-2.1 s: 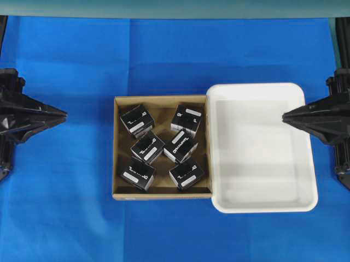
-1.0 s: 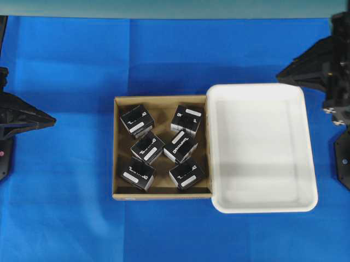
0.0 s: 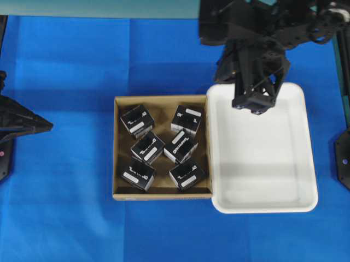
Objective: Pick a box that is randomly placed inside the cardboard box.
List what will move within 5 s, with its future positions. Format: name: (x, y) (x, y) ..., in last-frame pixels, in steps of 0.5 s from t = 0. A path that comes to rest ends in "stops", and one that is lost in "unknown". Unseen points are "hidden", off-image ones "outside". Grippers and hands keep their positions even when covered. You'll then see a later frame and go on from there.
robot's left gripper: (36, 125) (35, 126) (34, 126) (34, 126) (34, 126) (35, 129) (38, 132) stops
robot's right gripper: (222, 77) (193, 77) (158, 75) (146, 82) (139, 88) (131, 100) (133, 104) (136, 111) (136, 115) (137, 118) (137, 122)

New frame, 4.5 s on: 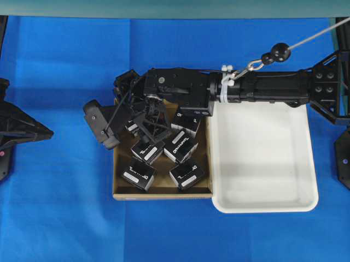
small black box: (140, 121) (141, 122) (141, 123) (141, 122) (138, 117) (135, 87) (160, 59) (204, 59) (227, 78) (235, 101) (232, 110)
small black box: (148, 147) (149, 151) (151, 154) (153, 157) stops
robot's right gripper: (137, 118) (137, 123) (138, 124) (140, 124) (138, 118) (138, 82) (164, 53) (212, 50) (233, 79) (240, 102) (232, 110)

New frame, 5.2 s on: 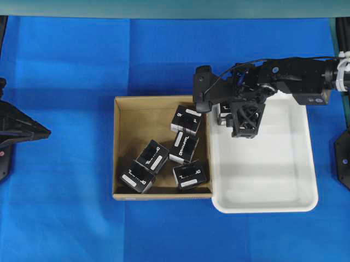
robot's right gripper: (231, 111) (230, 108) (226, 107) (226, 93) (228, 72) (232, 69) (249, 73) (250, 101) (259, 100) (264, 104) unknown

